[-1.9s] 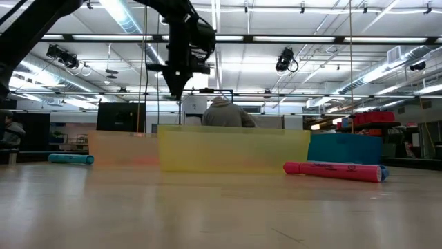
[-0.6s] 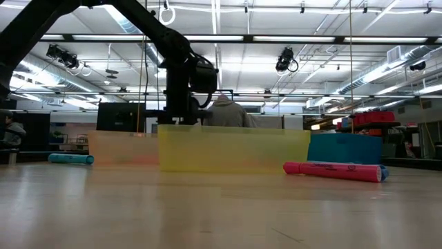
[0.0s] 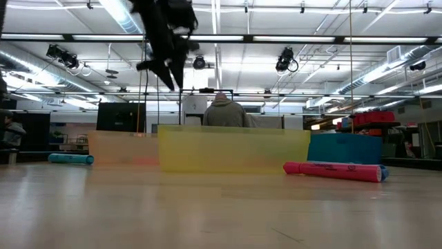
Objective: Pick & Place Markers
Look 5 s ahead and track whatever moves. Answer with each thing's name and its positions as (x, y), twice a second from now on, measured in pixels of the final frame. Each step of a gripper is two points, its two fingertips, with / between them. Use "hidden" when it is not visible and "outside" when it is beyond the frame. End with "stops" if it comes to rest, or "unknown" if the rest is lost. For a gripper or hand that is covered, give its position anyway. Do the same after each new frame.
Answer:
blue marker: hidden hidden hidden hidden hidden hidden hidden (381, 150) (407, 105) (399, 21) (368, 18)
robot's left gripper: (175, 92)/(183, 89) (163, 51)/(168, 46) (165, 43)/(166, 38) stops
robot's right gripper: outside outside/(330, 6) (342, 56)/(370, 63) (343, 105)/(377, 110) (343, 150)/(378, 151) (334, 166)/(368, 166) (349, 178)/(370, 179) (368, 170)/(377, 170) (405, 126)/(415, 127) (396, 25)/(405, 26) (370, 15)/(377, 16)

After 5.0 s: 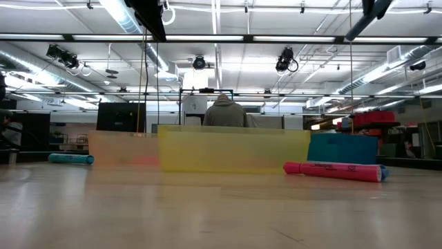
blue marker: (368, 18) (329, 45) (302, 100) (286, 124) hidden hidden hidden hidden hidden hidden hidden
robot's right gripper: (370, 15)/(377, 16) (327, 45)/(332, 47) (301, 101)/(304, 102) (287, 125)/(290, 126) (295, 147)/(298, 147) (304, 155)/(307, 155) (305, 148)/(314, 148) (320, 102)/(329, 106) (324, 65)/(335, 75) (325, 91)/(338, 98) (340, 141)/(353, 144)

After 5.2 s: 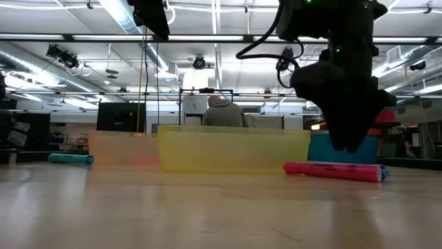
blue marker: (348, 169) (350, 169) (355, 169) (355, 161) (343, 127) (332, 93) (322, 80) (316, 95) hidden hidden hidden
robot's right gripper: (338, 149)/(351, 152) (348, 171)/(361, 173) (356, 176)/(367, 178) (363, 166)/(367, 167) (400, 101)/(403, 104) (388, 44)/(391, 47) (315, 87)/(318, 89) (318, 101)/(320, 101) (311, 143)/(313, 144) (316, 163)/(318, 163) (314, 164)/(321, 164)

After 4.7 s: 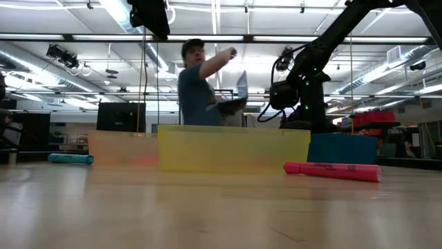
pink marker: (333, 171) (333, 171) (333, 171) (333, 171) (333, 171) (333, 171) (333, 171) (333, 171) (336, 171) (368, 148) (364, 27)
robot's right gripper: (315, 164)/(318, 164) (315, 161)/(323, 161) (314, 148)/(324, 149) (328, 118)/(337, 120) (349, 89)/(358, 94) (320, 54)/(331, 70) (316, 68)/(326, 81) (341, 141)/(352, 145) (360, 179)/(370, 179) (402, 155)/(402, 156) (400, 27)/(398, 31)

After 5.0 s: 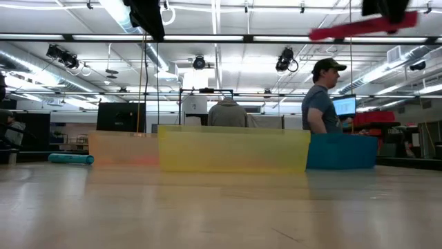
pink marker: (364, 27) (313, 53) (301, 75) hidden hidden hidden hidden hidden hidden hidden hidden
robot's left gripper: (162, 42)/(163, 37) (164, 42)/(165, 37) (163, 42)/(165, 37) (163, 42)/(165, 37) (163, 42)/(166, 37) (163, 42)/(166, 37) (163, 42)/(166, 37) (163, 42)/(166, 37) (159, 44)/(161, 39) (115, 53)/(123, 51) (73, 71)/(86, 74)
robot's right gripper: (400, 27)/(398, 31) (324, 55)/(326, 57) (314, 83)/(317, 83) (328, 134)/(330, 134) (332, 154)/(333, 154) (328, 162)/(330, 162) (327, 162)/(330, 162) (332, 159)/(338, 158) (313, 124)/(317, 124) (304, 104)/(308, 105) (293, 101)/(296, 102)

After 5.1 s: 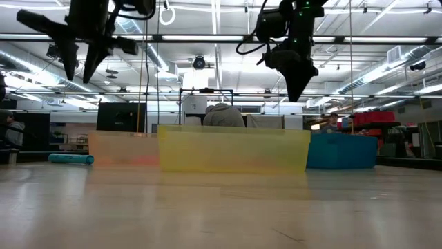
teal marker: (71, 158) (71, 158) (71, 158) (71, 158) (71, 158) (71, 158) (71, 158) (71, 158) (71, 158) (66, 159) (59, 159)
robot's left gripper: (69, 79)/(83, 82) (59, 109)/(74, 111) (62, 118)/(78, 119) (83, 114)/(87, 117) (100, 121)/(95, 122) (103, 129)/(87, 132) (96, 143)/(73, 146) (93, 155)/(64, 158) (91, 157)/(62, 158) (86, 159)/(57, 158) (80, 161)/(53, 158)
robot's right gripper: (291, 101)/(294, 102) (287, 101)/(289, 101) (281, 99)/(283, 100) stops

